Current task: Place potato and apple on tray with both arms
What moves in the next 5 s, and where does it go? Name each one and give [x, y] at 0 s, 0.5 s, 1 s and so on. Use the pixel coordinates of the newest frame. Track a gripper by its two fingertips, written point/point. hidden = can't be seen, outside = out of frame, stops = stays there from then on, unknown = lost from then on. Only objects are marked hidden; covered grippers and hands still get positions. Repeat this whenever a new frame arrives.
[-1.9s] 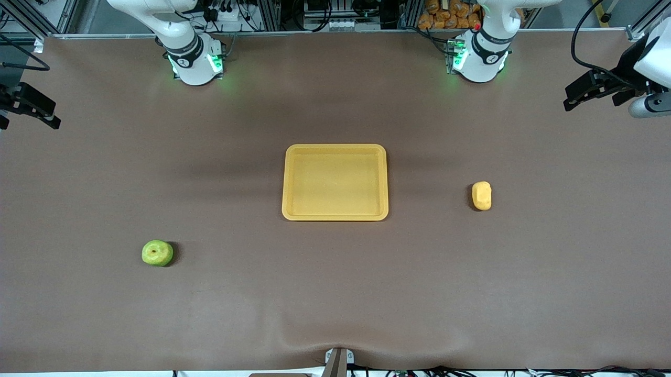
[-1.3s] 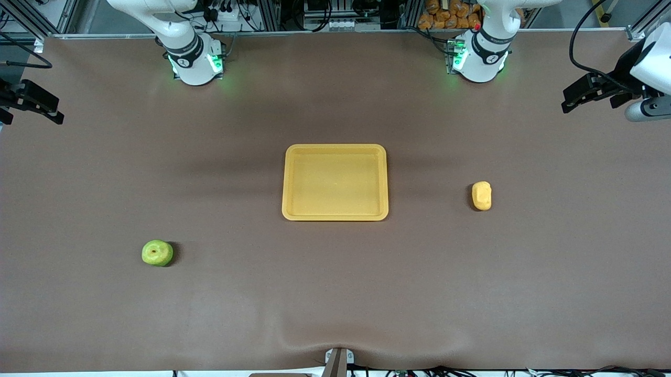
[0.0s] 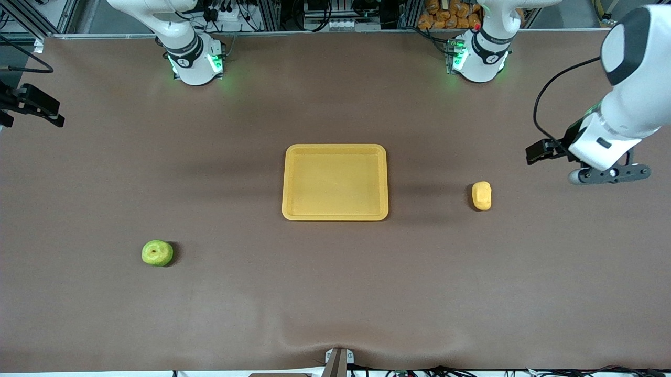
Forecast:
yellow potato: [481, 196] [481, 196] [481, 196] [481, 196] [481, 196] [481, 196] [481, 196] [483, 196] [482, 197] [475, 199] [453, 199]
robot's left gripper: [533, 163]/[572, 160] [517, 178]/[552, 176] [503, 187]/[535, 185] [493, 195]/[523, 193] [484, 196]/[512, 194] [479, 201]/[506, 199] [477, 200]/[501, 198] [479, 199]/[494, 198] [478, 199]/[492, 199] [472, 203]/[486, 203] [452, 202]/[466, 203]
robot's right gripper: [14, 123]/[61, 123] [16, 126]/[62, 126] [22, 141]/[67, 141] [23, 152]/[67, 153] [41, 166]/[80, 167] [54, 181]/[90, 183] [63, 191]/[98, 193] [85, 211]/[117, 212] [105, 231]/[134, 232] [119, 246]/[148, 246] [129, 253]/[156, 253]

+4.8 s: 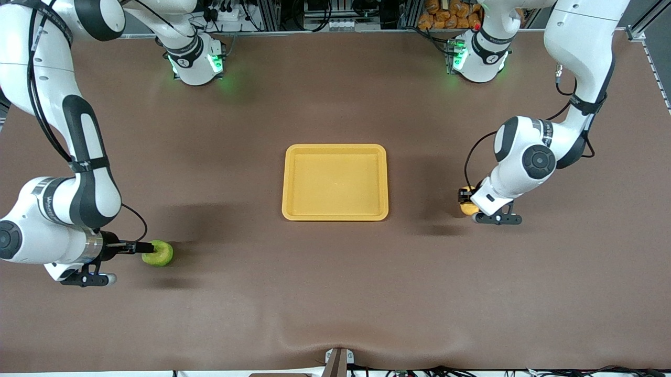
yellow potato: [469, 201] [435, 196] [406, 192] hidden hidden hidden hidden hidden hidden [371, 176] [371, 176]
green apple: [157, 252] [157, 252] [157, 252] [158, 251] [159, 244] [173, 232] [195, 219] [218, 207] [244, 199] [277, 189] [288, 186]
robot's left gripper: [464, 204]/[478, 204] [431, 199]/[446, 200] [399, 194]/[414, 196] [374, 189]/[388, 191] [363, 185]/[377, 186] [365, 181]/[379, 182] [363, 178]/[377, 179] [363, 178]/[380, 180] [360, 184]/[387, 186] [408, 197]/[440, 193] [475, 202]/[510, 197]
robot's right gripper: [124, 249]/[152, 249] [137, 254]/[163, 255] [144, 254]/[169, 254] [147, 254]/[171, 254] [151, 245]/[174, 244] [152, 235]/[177, 233] [175, 219]/[202, 219] [205, 207]/[232, 209] [234, 198]/[261, 201] [266, 186]/[292, 191] [284, 179]/[309, 184]

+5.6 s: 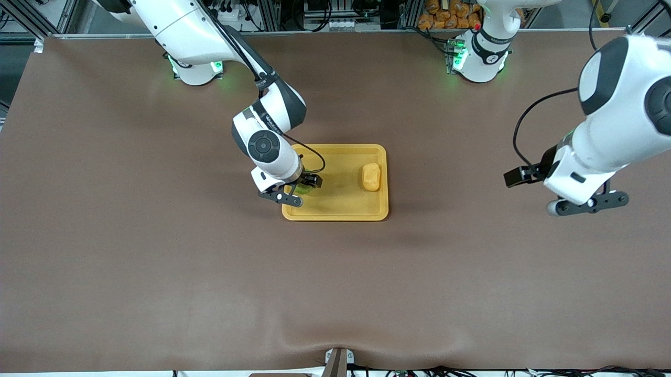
robot's left gripper: [513, 185]/[552, 178] [540, 162]/[582, 155] [546, 150]/[590, 142] [550, 142]/[595, 135] [565, 132]/[610, 127] [566, 126]/[611, 122] [566, 122]/[612, 119] [568, 116]/[615, 113] stops
robot's right gripper: [291, 179]/[315, 184] [292, 178]/[315, 184] [289, 179]/[315, 186] [287, 181]/[313, 188] [275, 186]/[302, 195] [247, 195]/[275, 209] [204, 201]/[230, 219] [173, 198]/[199, 217] [135, 199]/[165, 215] [74, 175]/[111, 183] [43, 149]/[85, 154]

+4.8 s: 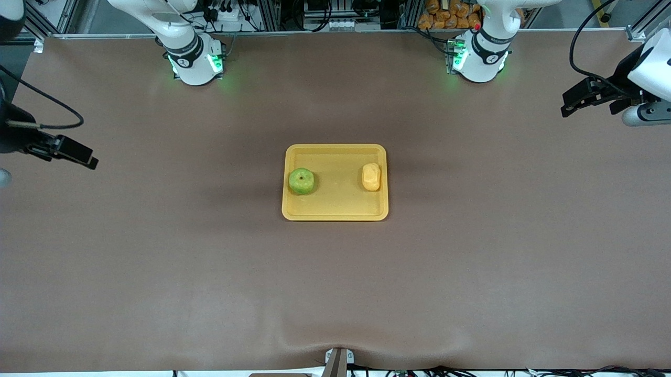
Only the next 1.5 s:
robot's right gripper: [54, 158]/[95, 165] [38, 138]/[81, 142] [26, 126]/[70, 129] [21, 126]/[66, 126]

